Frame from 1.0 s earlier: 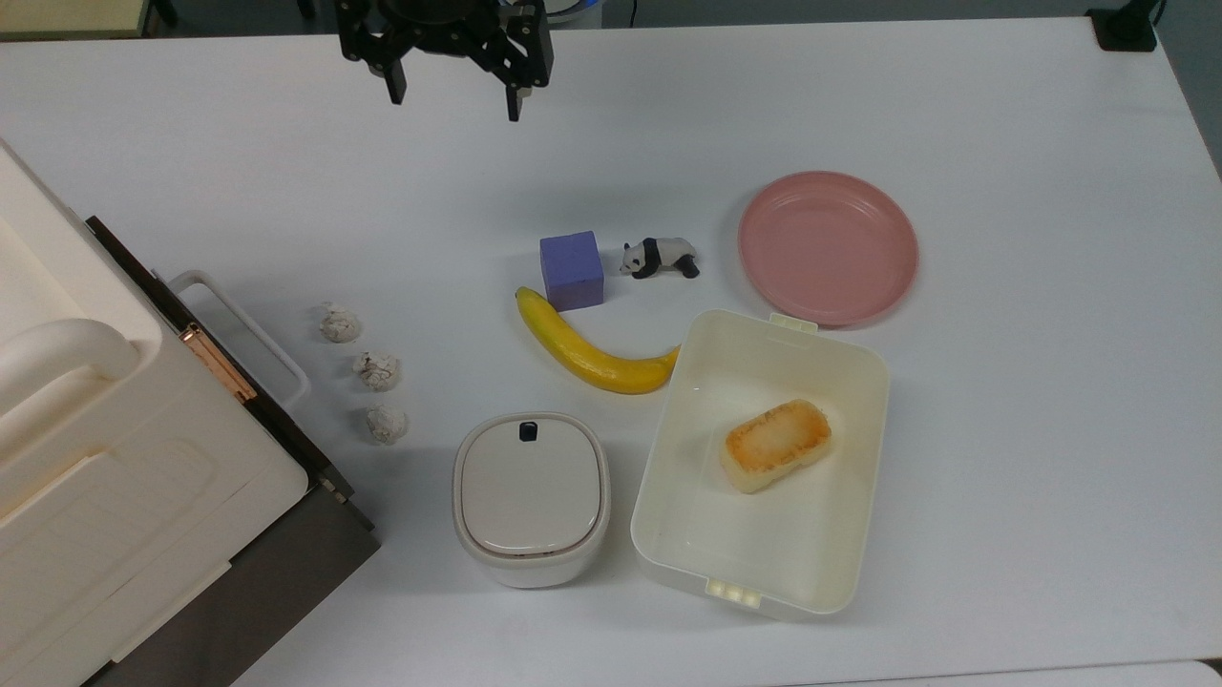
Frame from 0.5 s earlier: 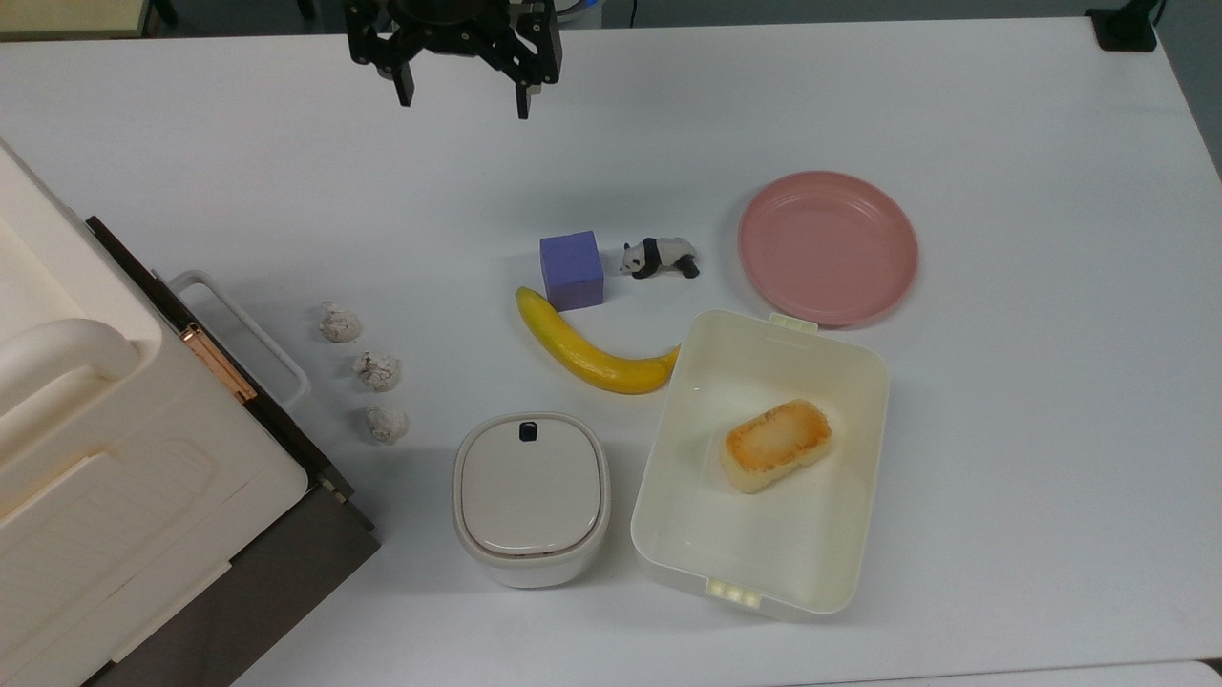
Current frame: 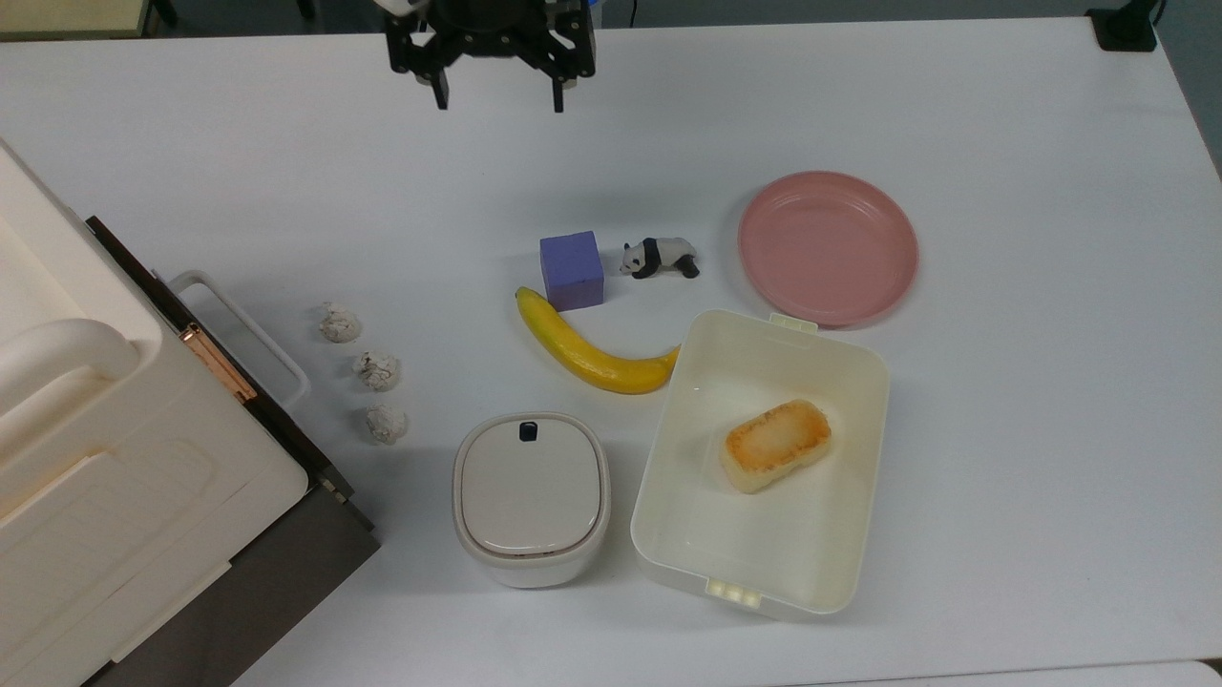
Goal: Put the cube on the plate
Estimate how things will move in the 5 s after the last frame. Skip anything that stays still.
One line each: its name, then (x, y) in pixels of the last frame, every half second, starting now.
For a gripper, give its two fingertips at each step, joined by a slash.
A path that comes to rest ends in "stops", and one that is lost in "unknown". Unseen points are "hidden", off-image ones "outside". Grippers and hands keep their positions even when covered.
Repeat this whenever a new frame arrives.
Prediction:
purple cube: (571, 271) (571, 271) (571, 271) (571, 271) (584, 271) (680, 232) (804, 208) stops
gripper: (444, 99)/(550, 103) (528, 173)/(619, 168) (559, 224)/(639, 217) (523, 251)/(601, 246) (547, 279)/(595, 275) (653, 233)/(704, 225) (777, 209)/(825, 202) (794, 205)/(872, 201) (671, 158)/(764, 161) (515, 131)/(613, 144) unknown

